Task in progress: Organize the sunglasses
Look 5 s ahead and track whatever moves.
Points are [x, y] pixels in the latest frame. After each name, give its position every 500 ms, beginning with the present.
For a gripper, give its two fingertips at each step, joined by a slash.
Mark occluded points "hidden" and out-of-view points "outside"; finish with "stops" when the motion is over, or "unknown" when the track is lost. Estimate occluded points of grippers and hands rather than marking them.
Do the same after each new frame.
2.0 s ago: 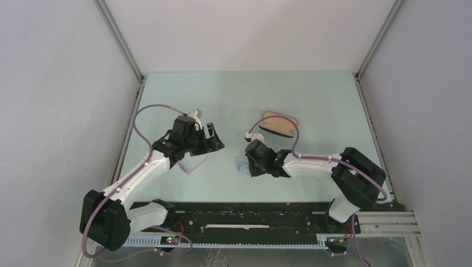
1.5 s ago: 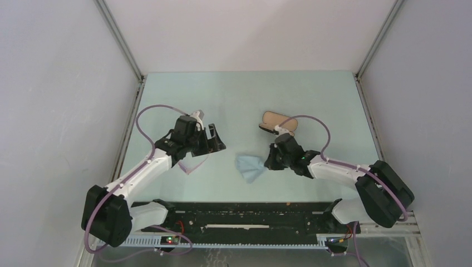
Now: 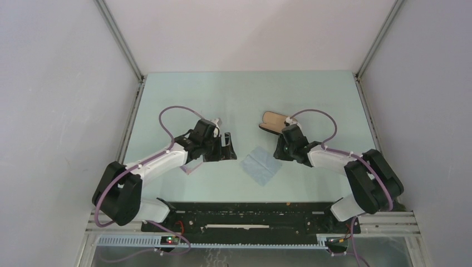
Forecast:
light blue cleaning cloth: [260, 165] [260, 165] [260, 165] [260, 164] [263, 159] stops
robot's left gripper: [220, 159]/[236, 157] [225, 158]/[240, 157] [232, 162]/[243, 162] [229, 156]/[240, 156] [229, 156]/[240, 156] [237, 160]/[247, 160] [241, 167]/[247, 166] [246, 166]/[250, 165] [249, 166]/[250, 165] stops
robot's right gripper: [275, 155]/[280, 155] [280, 151]/[286, 152] [283, 166]/[287, 167] [279, 161]/[279, 161] [280, 144]/[282, 145] [282, 163]/[285, 164] [280, 167]/[283, 168] stops

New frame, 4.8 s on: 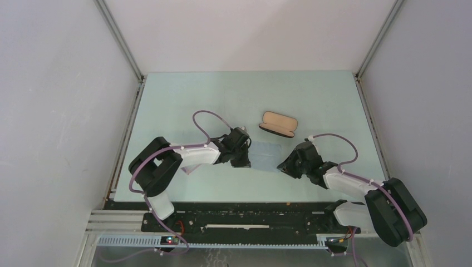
robot's left gripper: [250, 166]/[250, 166] [250, 166]/[250, 166] [250, 166]/[250, 166] [249, 167]/[249, 167] [250, 169]/[256, 169] [255, 169]/[255, 169] [255, 167]/[255, 167] [256, 157]/[256, 157] [257, 151]/[257, 151] [257, 159]/[257, 159] [257, 166]/[257, 166]
robot's right gripper: [279, 168]/[282, 170] [278, 169]/[279, 170] [280, 171]/[280, 171] [283, 173]/[283, 173] [283, 173]/[283, 173] [284, 172]/[284, 172] [284, 170]/[284, 170] [284, 163]/[284, 163] [283, 157]/[283, 157] [283, 158]/[283, 158] [282, 165]/[282, 165]

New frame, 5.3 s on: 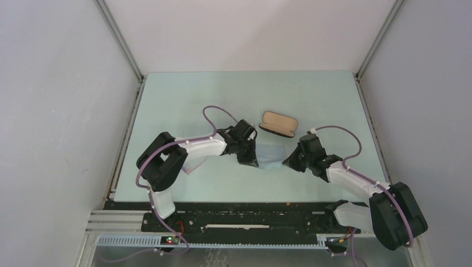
robot's left gripper: [258, 165]/[258, 165] [258, 160]/[258, 160] [257, 156]/[257, 156] [258, 152]/[258, 152] [258, 152]/[258, 152] [258, 165]/[258, 165] [255, 170]/[255, 170] [255, 166]/[255, 166] [258, 156]/[258, 156] [258, 153]/[258, 153] [256, 149]/[256, 149]
robot's right gripper: [284, 163]/[284, 163] [283, 159]/[283, 159] [282, 154]/[282, 154] [282, 152]/[282, 152] [283, 153]/[283, 153] [284, 161]/[284, 161] [283, 164]/[283, 164] [283, 163]/[283, 163] [282, 154]/[282, 154] [282, 151]/[282, 151] [282, 149]/[282, 149]

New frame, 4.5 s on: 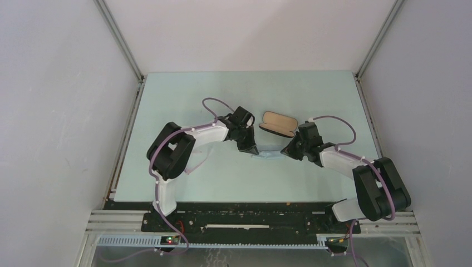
robot's left gripper: [257, 153]/[257, 153] [256, 149]/[256, 149] [250, 147]/[257, 146] [252, 138]/[257, 137] [257, 154]/[260, 153] [253, 145]/[260, 144] [249, 138]/[259, 136] [248, 152]/[257, 151] [254, 152]/[260, 151] [256, 152]/[259, 152] [259, 152]/[259, 152]
robot's right gripper: [283, 151]/[283, 151] [282, 148]/[282, 148] [279, 145]/[285, 149] [282, 145]/[282, 145] [282, 156]/[282, 156] [289, 150]/[289, 150] [287, 139]/[291, 141] [282, 150]/[287, 153] [282, 151]/[284, 152] stops

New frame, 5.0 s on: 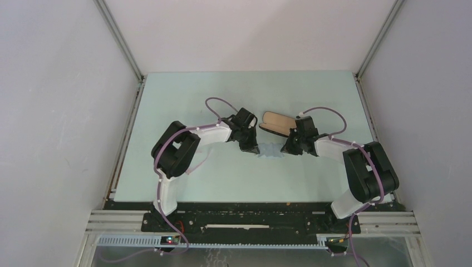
light blue cleaning cloth: [270, 150] [272, 150] [276, 144] [279, 129] [279, 126] [277, 130] stops
robot's left gripper: [259, 152]/[259, 152] [259, 153]/[259, 153] [266, 140]/[266, 140] [270, 126]/[270, 126] [271, 117]/[271, 117] [268, 124]/[268, 124] [267, 124]/[267, 124] [266, 127]/[266, 127] [263, 131]/[263, 131] stops
robot's right gripper: [282, 151]/[282, 151] [284, 150]/[284, 150] [286, 145]/[286, 145] [289, 132]/[289, 132] [289, 127]/[289, 127] [289, 133]/[289, 133] stops

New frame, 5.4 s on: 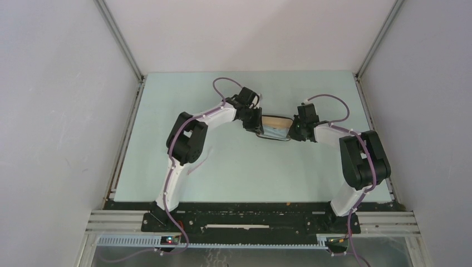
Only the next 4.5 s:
robot's left gripper: [260, 133]/[263, 132] [256, 132]/[260, 131] [252, 134]/[259, 133] [248, 128]/[255, 128] [199, 144]/[207, 140] [174, 161]/[182, 154] [176, 145]/[190, 133] [172, 158]/[185, 142] [175, 162]/[185, 150] [181, 159]/[188, 151]
robot's right gripper: [289, 136]/[289, 136] [287, 135]/[288, 135] [285, 133]/[291, 136] [286, 119]/[295, 122] [260, 138]/[270, 139] [244, 154]/[254, 153] [240, 152]/[250, 151] stops

